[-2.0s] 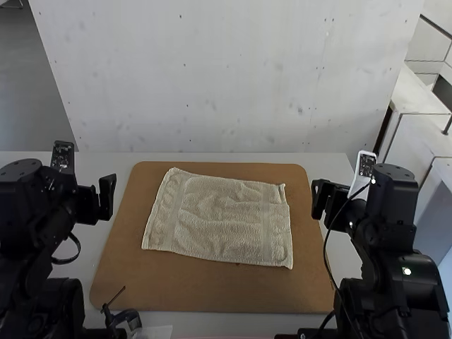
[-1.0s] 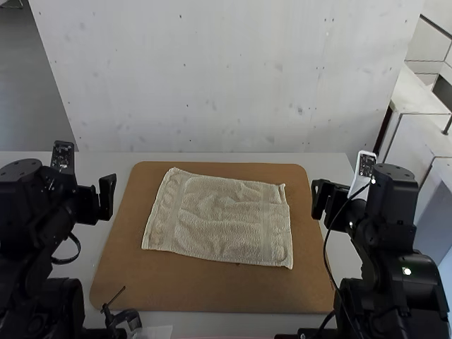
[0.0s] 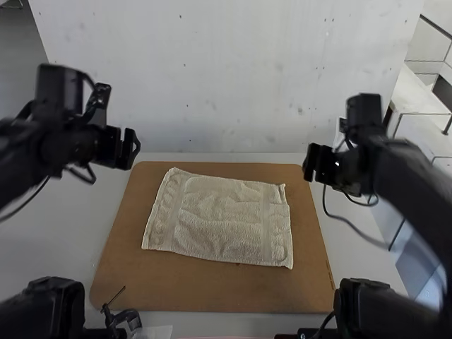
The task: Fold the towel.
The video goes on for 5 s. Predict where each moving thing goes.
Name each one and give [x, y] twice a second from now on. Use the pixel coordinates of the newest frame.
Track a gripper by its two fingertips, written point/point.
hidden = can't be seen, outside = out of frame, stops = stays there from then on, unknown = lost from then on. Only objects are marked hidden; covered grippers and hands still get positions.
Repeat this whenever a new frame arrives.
beige towel: [220, 218] [220, 218] [220, 218] [220, 218] [220, 218] [220, 214] [222, 202] [222, 180] [222, 190] [222, 195] [222, 201]
left gripper: [138, 145]/[103, 138] [149, 163]/[118, 155] [150, 160]/[119, 153] [163, 170]/[135, 163] [179, 176]/[160, 170] [173, 171]/[169, 170] [168, 157]/[164, 157] [165, 142]/[160, 141] [164, 167]/[160, 166] [161, 174]/[157, 174] [160, 189]/[155, 189]
right gripper: [306, 171]/[340, 182] [283, 187]/[314, 196] [278, 194]/[299, 196] [279, 192]/[283, 191] [279, 193]/[284, 192] [280, 187]/[284, 186] [278, 165]/[282, 165] [279, 142]/[283, 142] [279, 165]/[283, 164] [282, 176]/[287, 175] [285, 186]/[290, 186]

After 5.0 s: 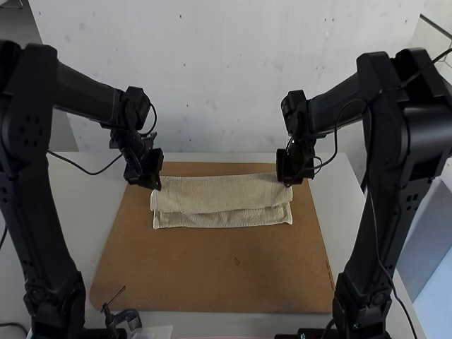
beige towel: [222, 201] [222, 203] [221, 206] [220, 206] [220, 208] [220, 209] [220, 209] [219, 209] [224, 209] [245, 209] [276, 209]
left gripper: [160, 189]/[155, 189] [159, 191]/[155, 191] [158, 199]/[154, 198] [159, 199]/[155, 198] [163, 194]/[149, 195] [160, 172]/[130, 177] [148, 146]/[115, 154] [142, 147]/[109, 156] [139, 148]/[106, 156] [137, 148]/[103, 157] [136, 151]/[103, 160]
right gripper: [285, 186]/[290, 186] [290, 197]/[294, 196] [286, 198]/[291, 197] [283, 196]/[287, 195] [277, 195]/[292, 196] [271, 193]/[302, 199] [272, 201]/[302, 210] [276, 207]/[294, 212] [285, 207]/[291, 207] [306, 209]/[312, 209] [339, 210]/[345, 211]

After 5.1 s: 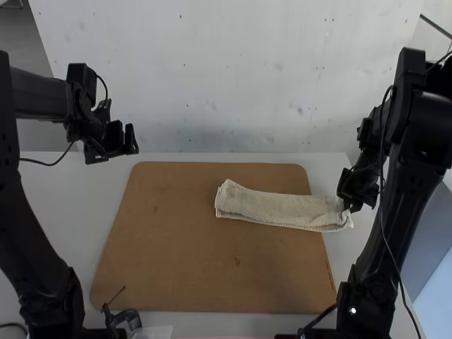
beige towel: [282, 209] [274, 208] [261, 203] [249, 199] [245, 200] stops
left gripper: [136, 151]/[102, 160] [136, 158]/[103, 167] [129, 157]/[94, 165] [122, 160]/[86, 168] [122, 161]/[86, 169] [121, 161]/[85, 169] [123, 165]/[87, 173] [124, 165]/[88, 173] [124, 163]/[88, 171] [125, 156]/[88, 163] [126, 150]/[89, 154]
right gripper: [346, 210]/[352, 211] [323, 187]/[328, 188] [272, 177]/[278, 177] [234, 174]/[240, 174] [212, 181]/[232, 178] [222, 167]/[230, 166] [219, 188]/[223, 188] [212, 197]/[216, 196] [209, 192]/[216, 192] [229, 161]/[250, 165] [250, 130]/[284, 139]

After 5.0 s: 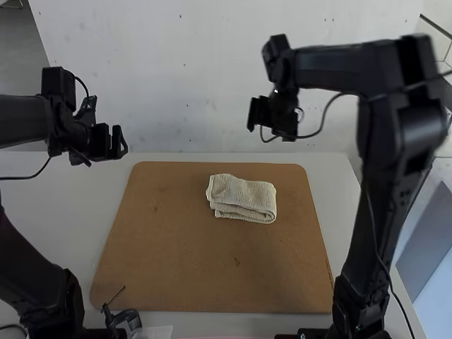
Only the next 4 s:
left gripper: [126, 150]/[89, 154] [125, 150]/[87, 153] [125, 150]/[85, 151] [118, 152]/[77, 153] [121, 153]/[81, 154] [129, 162]/[94, 159] [131, 169]/[97, 160] [126, 173]/[89, 161] [118, 173]/[78, 164]
right gripper: [250, 130]/[284, 139] [283, 139]/[317, 150] [316, 148]/[351, 160] [330, 148]/[366, 165] [331, 151]/[367, 167] [330, 157]/[365, 174] [330, 160]/[365, 178] [332, 165]/[367, 181] [333, 170]/[369, 185]

